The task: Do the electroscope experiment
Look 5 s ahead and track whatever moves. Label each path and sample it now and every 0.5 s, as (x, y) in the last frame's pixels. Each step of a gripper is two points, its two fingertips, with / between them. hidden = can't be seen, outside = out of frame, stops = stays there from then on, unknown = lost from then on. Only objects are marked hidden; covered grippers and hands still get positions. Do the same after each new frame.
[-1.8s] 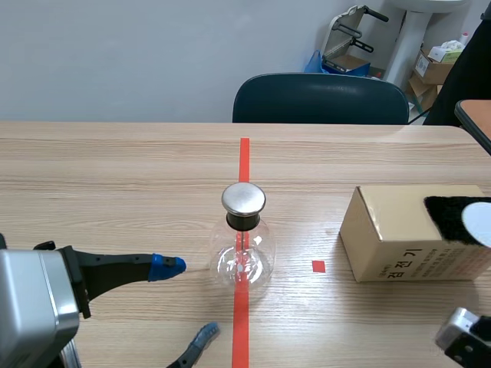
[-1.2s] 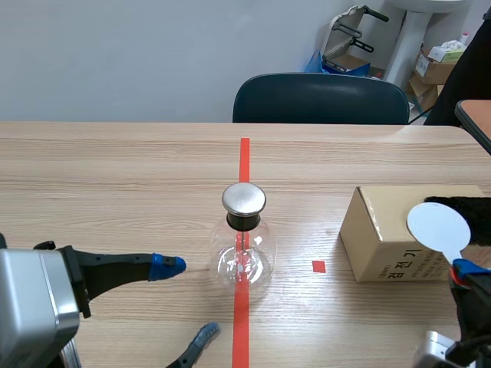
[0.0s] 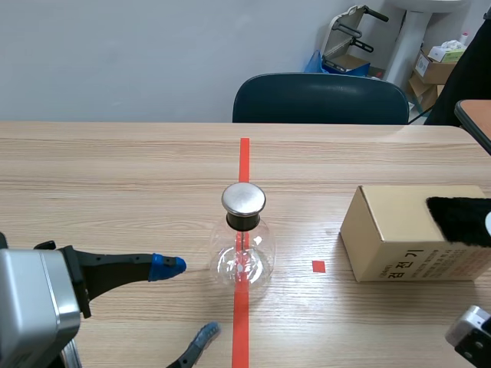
white round plastic paddle: (489, 232) (489, 233) (489, 234) (489, 234) (489, 234) (486, 234) (477, 233) (484, 233) (488, 232) (478, 233) (489, 173)
robot's right gripper: outside outside outside outside (489, 277)/(489, 276) (479, 276)/(480, 276) (484, 277)/(484, 276) (482, 276)/(483, 275) outside outside outside

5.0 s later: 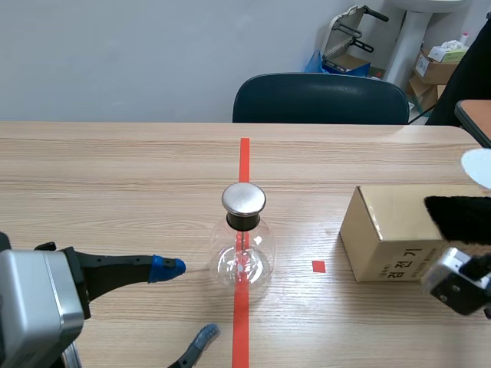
white round plastic paddle: (489, 173) (453, 125) (401, 131) (360, 149) (353, 168) (346, 183) (344, 183) (346, 183) (352, 183) (357, 183) (357, 183)
robot's left gripper: (185, 274)/(212, 322) (185, 266)/(198, 289) (181, 276)/(181, 276) (186, 276)/(186, 276) (178, 274)/(178, 274) (183, 277)/(183, 277) stops
robot's right gripper: outside (457, 159)/(458, 158) (404, 167)/(405, 166) (364, 186)/(364, 185) (354, 208)/(355, 207) (355, 221)/(355, 220) (353, 221)/(354, 220) (356, 221)/(357, 220) (359, 221)/(359, 220) (364, 220)/(365, 219) (364, 220)/(365, 219)

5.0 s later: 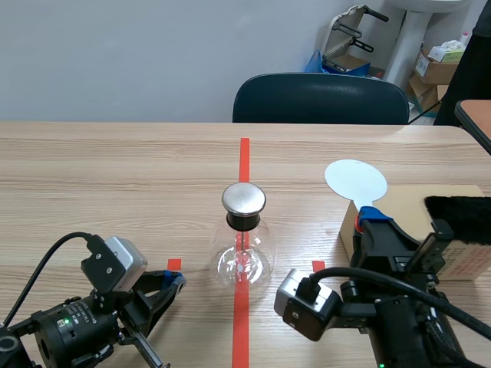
white round plastic paddle: (357, 183) (357, 183) (357, 183) (356, 182) (346, 181) (311, 184) (280, 193) (258, 203) (265, 200) (295, 192) (373, 182)
robot's right gripper: (364, 220)/(365, 219) (364, 220)/(365, 219) (364, 220)/(365, 219) (364, 220)/(365, 219) (362, 217)/(363, 216) (325, 222)/(325, 221) (282, 237)/(282, 236) (278, 243)/(278, 242) (278, 242)/(278, 241) (312, 228)/(312, 227) (382, 218)/(383, 217)

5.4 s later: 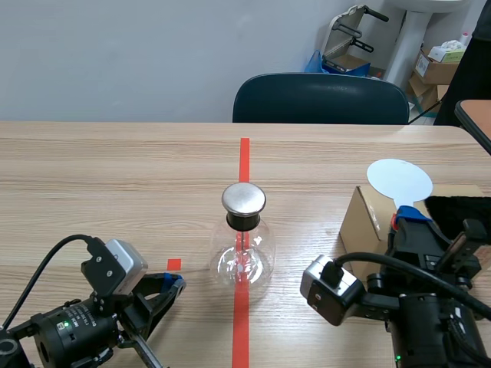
white round plastic paddle: (400, 183) (361, 179) (313, 182) (263, 192) (255, 196) (250, 199) (275, 192) (352, 177) (381, 178) (404, 179) (404, 179)
robot's right gripper: (402, 220)/(403, 219) (391, 219)/(392, 218) (321, 217)/(322, 216) (279, 233)/(279, 232) (273, 238)/(273, 237) (273, 238)/(273, 237) (293, 228)/(293, 227) (372, 213)/(373, 212) (406, 214)/(406, 213) stops

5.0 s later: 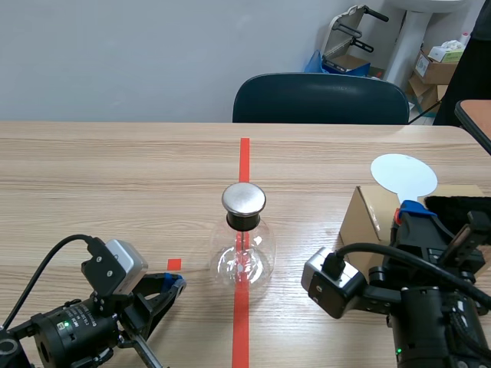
white round plastic paddle: (404, 179) (404, 179) (396, 177) (332, 179) (281, 191) (251, 200) stops
robot's right gripper: (406, 214)/(406, 213) (406, 214)/(406, 213) (405, 214)/(406, 213) (340, 215)/(341, 214) (284, 232)/(284, 231) (275, 238)/(275, 237) stops

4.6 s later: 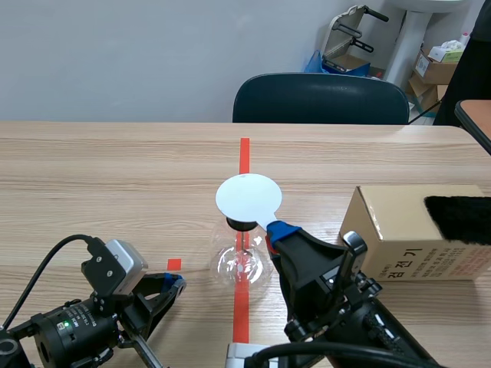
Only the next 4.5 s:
white round plastic paddle: (251, 200) (251, 200) (251, 200) (293, 188) (380, 176) (412, 178) (362, 184) (299, 191) (263, 195) (267, 193)
robot's right gripper: (275, 238)/(275, 237) (275, 238)/(275, 237) (275, 238)/(275, 237) (307, 224)/(307, 223) (387, 212)/(387, 212) (413, 214)/(413, 213) (377, 212)/(377, 211) (310, 223)/(310, 222) (276, 238)/(276, 237) (282, 234)/(282, 234)

